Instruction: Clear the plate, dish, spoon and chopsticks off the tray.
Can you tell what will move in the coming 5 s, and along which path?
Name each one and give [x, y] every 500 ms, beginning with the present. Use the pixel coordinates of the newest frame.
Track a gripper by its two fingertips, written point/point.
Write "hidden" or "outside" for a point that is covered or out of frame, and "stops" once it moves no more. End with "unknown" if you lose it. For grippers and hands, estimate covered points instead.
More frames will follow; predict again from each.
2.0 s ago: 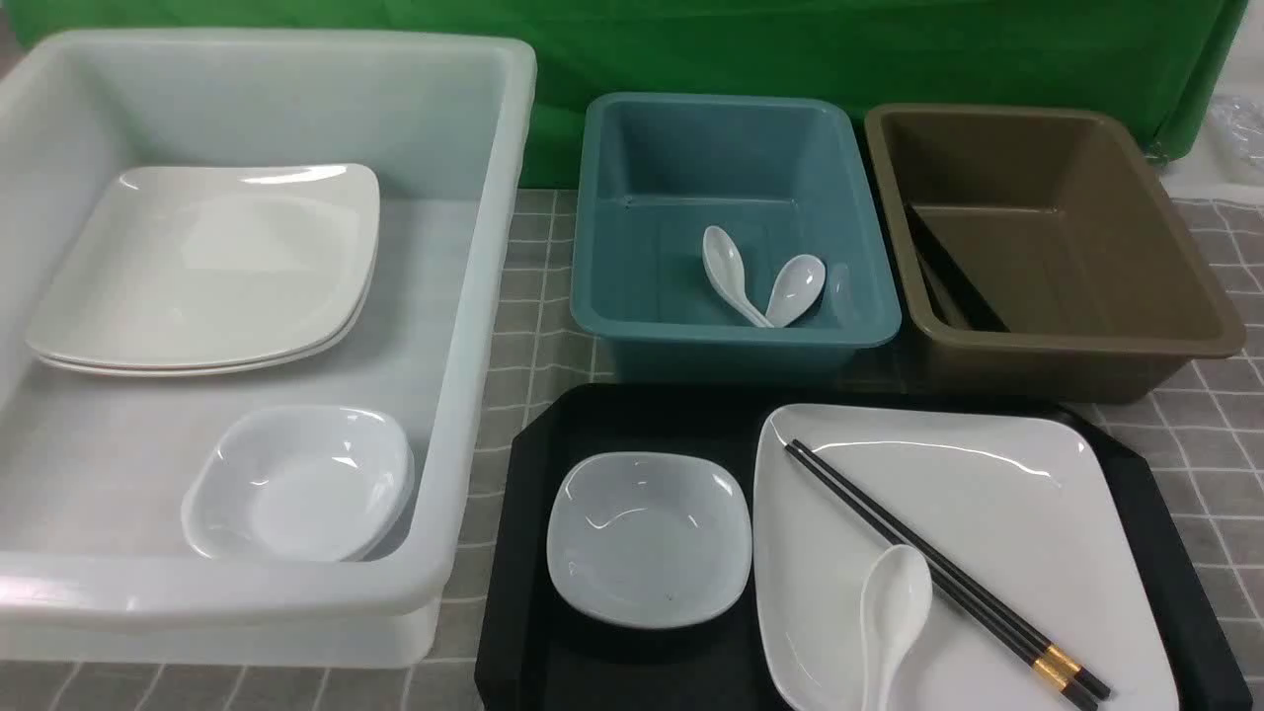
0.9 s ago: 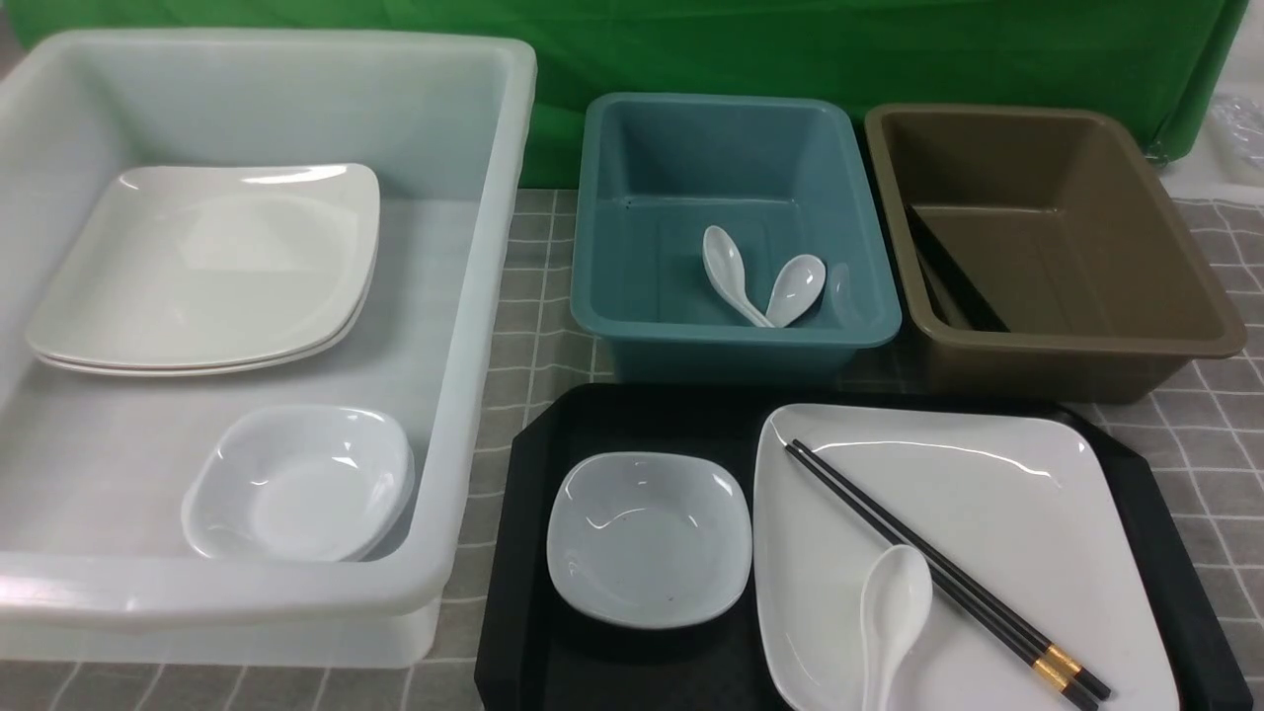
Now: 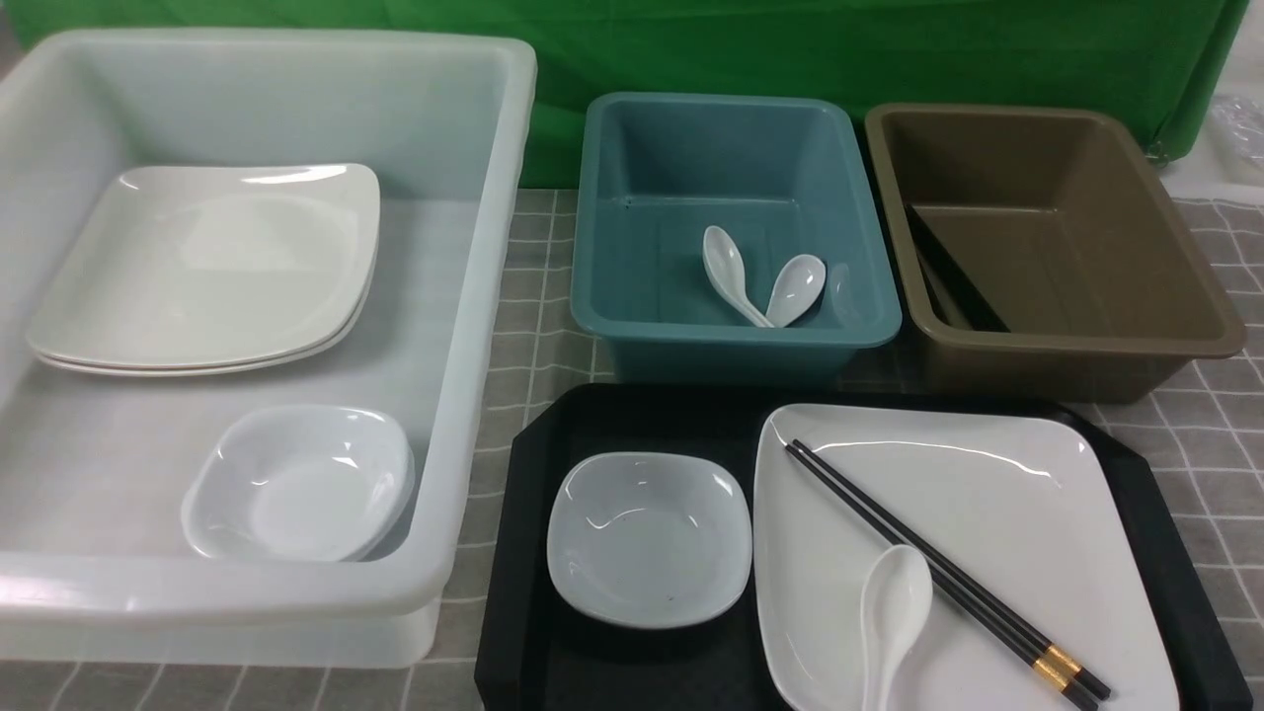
black chopsticks with gold bands: [948, 573] [948, 573] [948, 573] [948, 573] [948, 573] [948, 573] [950, 573] [1005, 541] [1031, 341] [1007, 132] [956, 277]
robot's left gripper: outside outside [318, 418]/[319, 418] [366, 433]/[367, 433] [316, 441]/[317, 442] [265, 485]/[266, 486] [265, 486]/[266, 487] [259, 464]/[260, 465] [127, 144]/[128, 145] [163, 203]/[164, 203] [193, 305]/[194, 306]
robot's right gripper: outside outside outside outside [1047, 631]/[1094, 590] [979, 644]/[1033, 596] [983, 651]/[1019, 615] [1039, 610]/[1055, 593] [1065, 324]/[1090, 316] [977, 223]/[1004, 227] [1009, 230]/[1053, 230]

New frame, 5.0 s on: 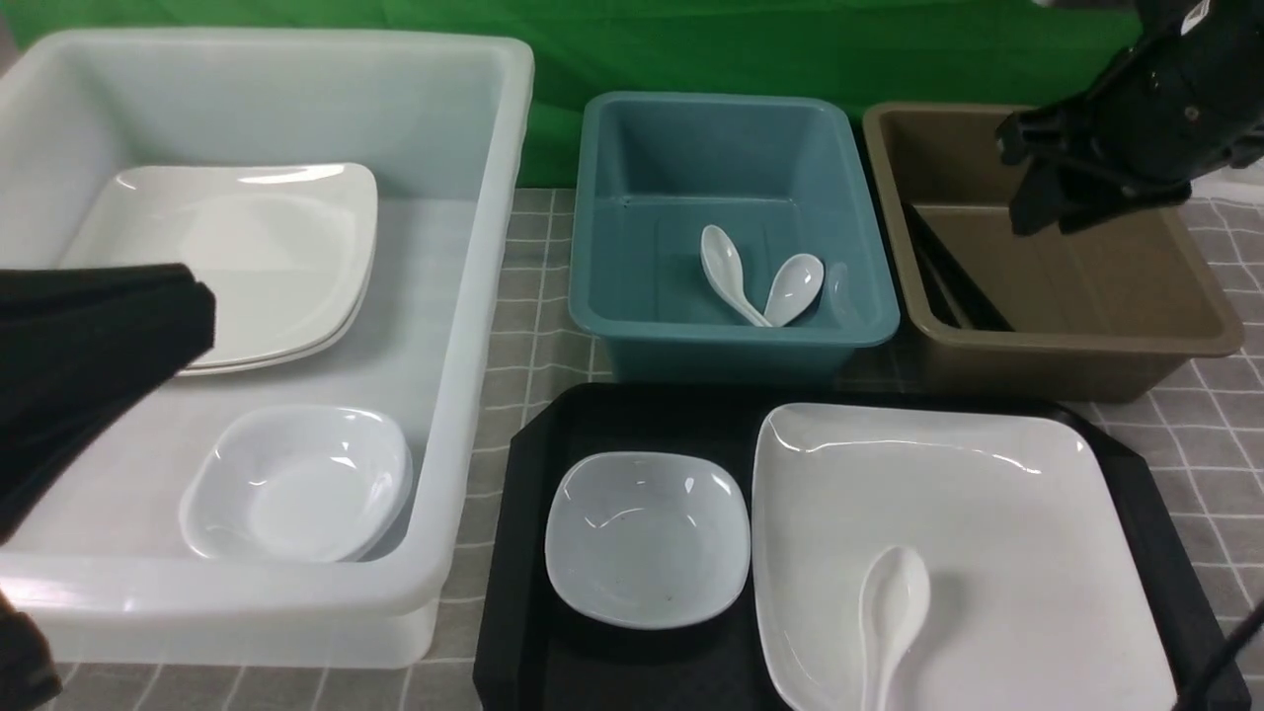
white soup spoon: [893, 632] [893, 632] [893, 632] [849, 413] [805, 154] [752, 233] [746, 236] [740, 240] [739, 231] stops
large white square plate: [956, 565] [956, 565] [956, 565] [956, 565] [956, 565] [956, 564] [957, 563] [958, 561] [960, 551] [989, 551] [932, 529]
robot's left gripper: [193, 305]/[194, 306] [202, 331]/[203, 332] [212, 334]/[212, 335] [213, 337]/[213, 338] [202, 318]/[203, 318] [199, 351]/[200, 352] [197, 351]/[198, 352] [200, 351]/[204, 355] [201, 351]/[205, 356] [201, 351]/[205, 356] [189, 348]/[194, 352]
robot's right gripper: [1009, 230]/[1053, 230] [898, 669]/[987, 676] [835, 679]/[902, 685] [849, 512]/[879, 507] [784, 144]/[814, 146] [876, 234]/[916, 225] outside/[898, 702] [783, 708]/[858, 647] [785, 681]/[817, 652] [851, 634]/[864, 622] [848, 547]/[859, 535]

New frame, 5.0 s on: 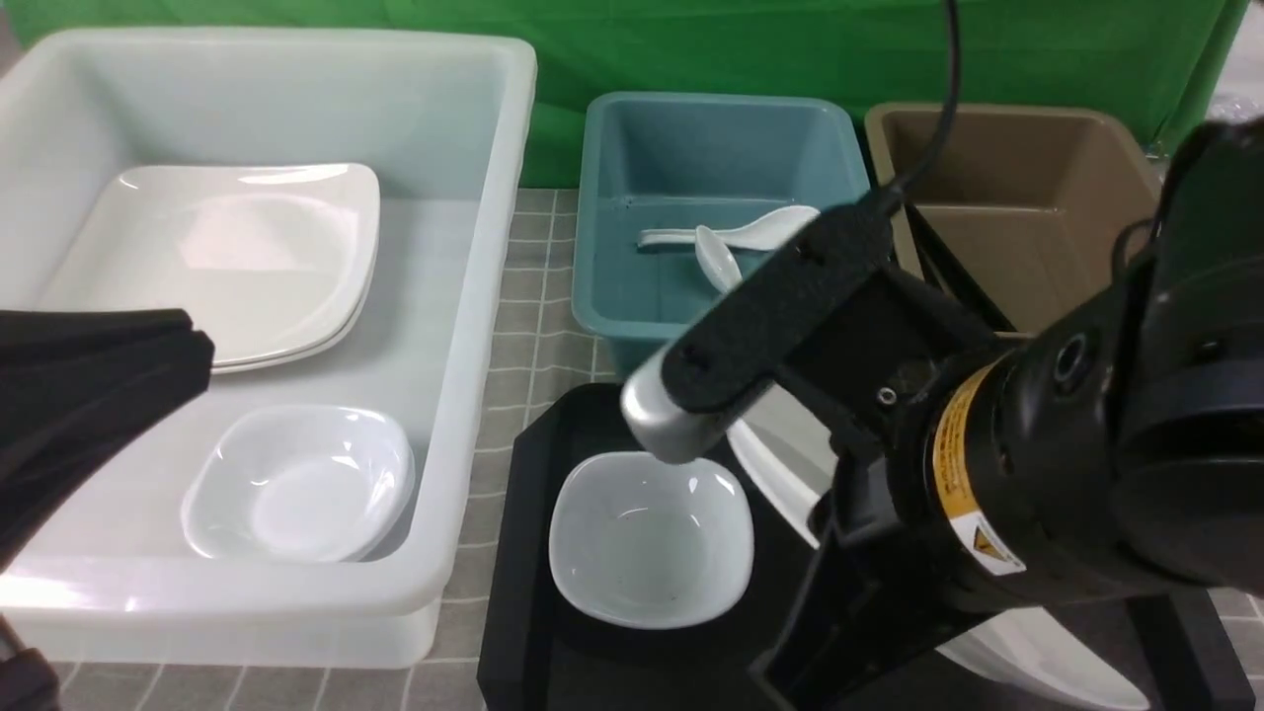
large white square plate: [932, 529] [656, 182] [257, 20] [182, 209] [205, 258] stops
robot's left gripper: [189, 348]/[194, 352] outside outside outside outside outside outside [72, 543]/[76, 546] [526, 579]/[529, 582] [719, 579]/[740, 605] [702, 573]/[748, 631]
robot's right gripper: [848, 547]/[859, 535] [658, 214]/[669, 194] [123, 116]/[119, 94] [243, 283]/[240, 270] [281, 338]/[278, 327] [272, 326]/[268, 271] [297, 302]/[315, 238] [602, 34]/[605, 31] [1250, 431]/[1254, 427] outside outside

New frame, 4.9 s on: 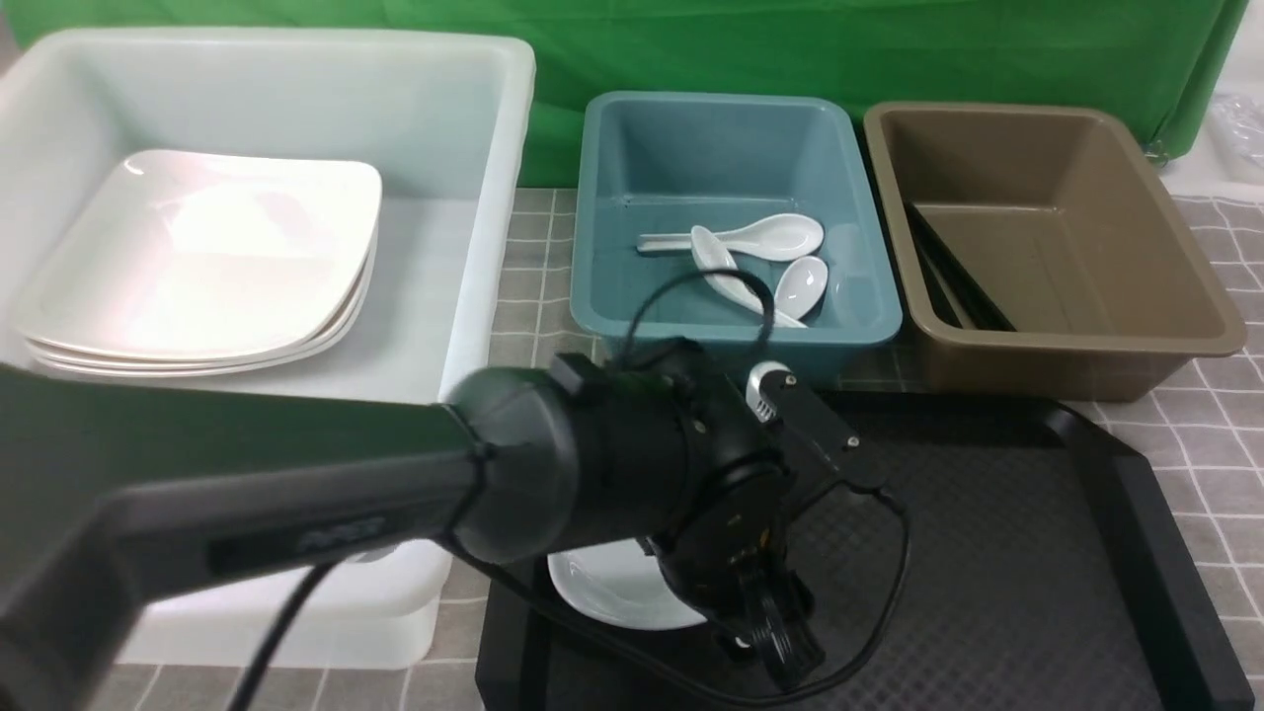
small white dish: [650, 539] [656, 531] [590, 322] [307, 364] [245, 426] [276, 467] [296, 476] stops
robot's left gripper: [710, 566]/[759, 627] [731, 589]/[752, 615] [734, 360]/[740, 366] [319, 393]/[324, 398] [313, 452]/[318, 456] [323, 458]/[350, 491] [269, 355]/[351, 420] [67, 354]/[69, 356] [108, 447]/[110, 449] [127, 471]/[130, 472] [126, 471]/[129, 472]
robot's right gripper: outside outside outside [1126, 476]/[1136, 468] [1121, 479]/[1133, 469] [1103, 507]/[1117, 494] [1097, 517]/[1110, 504] [1096, 517]/[1110, 504] [1095, 514]/[1099, 511] [1252, 533]/[1255, 531] outside

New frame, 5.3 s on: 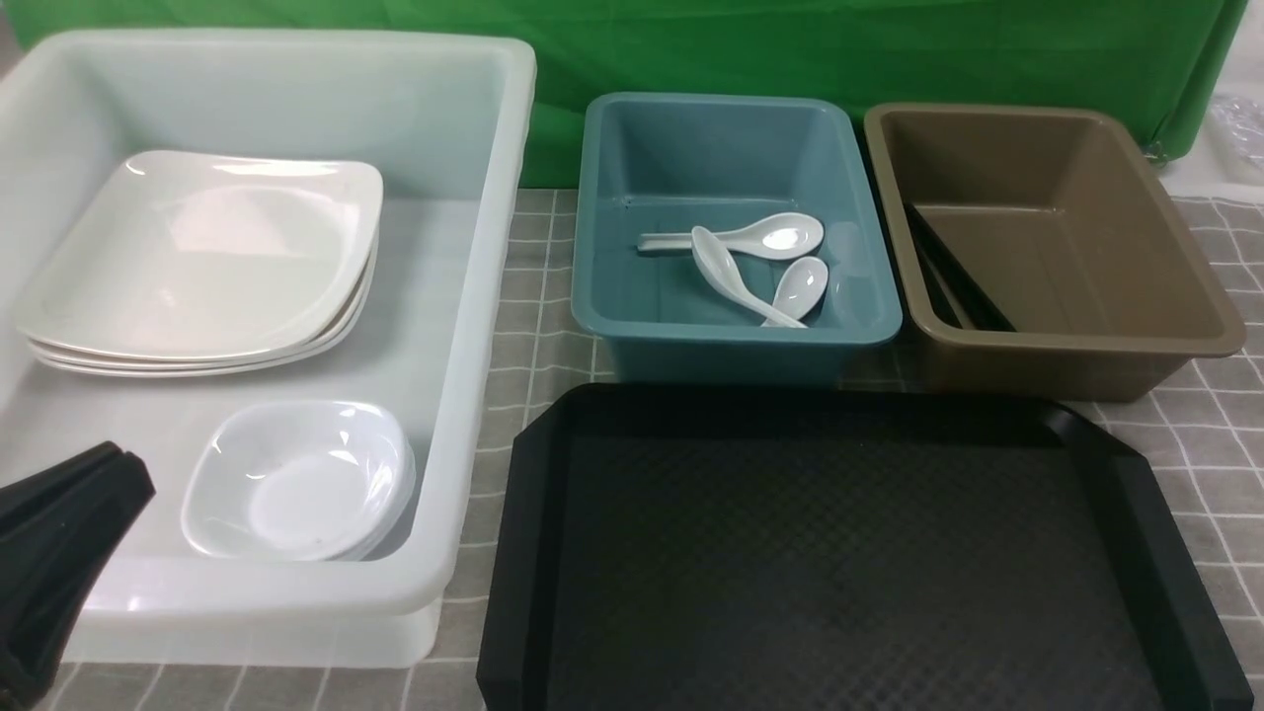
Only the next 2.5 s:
robot's left gripper: [125, 471]/[128, 472] [125, 471]/[128, 472] outside outside stops

